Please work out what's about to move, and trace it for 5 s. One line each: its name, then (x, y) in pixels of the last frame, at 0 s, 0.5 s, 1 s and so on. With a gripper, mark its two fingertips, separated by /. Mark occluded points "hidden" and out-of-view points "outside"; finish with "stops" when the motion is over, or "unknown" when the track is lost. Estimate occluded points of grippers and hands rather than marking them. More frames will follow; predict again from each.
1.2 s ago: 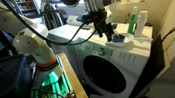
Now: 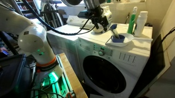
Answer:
blue cup: (118, 38) (118, 38) (118, 38) (118, 38) (118, 38) (118, 38) (118, 38) (118, 38) (117, 37) (115, 33) (109, 28)
small shiny packet: (116, 34) (116, 34) (116, 34) (116, 34) (116, 34) (116, 34) (116, 34) (116, 34) (115, 33) (113, 29) (106, 24)
gripper: (106, 31)/(98, 29) (105, 23)/(100, 22) (112, 22)/(108, 21) (121, 19)/(115, 20) (121, 25)/(116, 24) (117, 32)/(114, 30) (116, 35)/(114, 33) (117, 37)/(115, 36) (116, 36)/(115, 36) (114, 32)/(114, 32) (107, 28)/(106, 28)

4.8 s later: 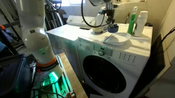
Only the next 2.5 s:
blue cup: (113, 29) (103, 28) (96, 26) (94, 25) (96, 26) (98, 27)
small shiny packet: (110, 25) (100, 23) (94, 22) (93, 21) (94, 22) (95, 23)
gripper: (111, 29)/(111, 28) (100, 27)/(100, 27) (92, 25)/(92, 25) (91, 24)/(90, 24) (93, 25)/(92, 25) (95, 27)/(94, 27)

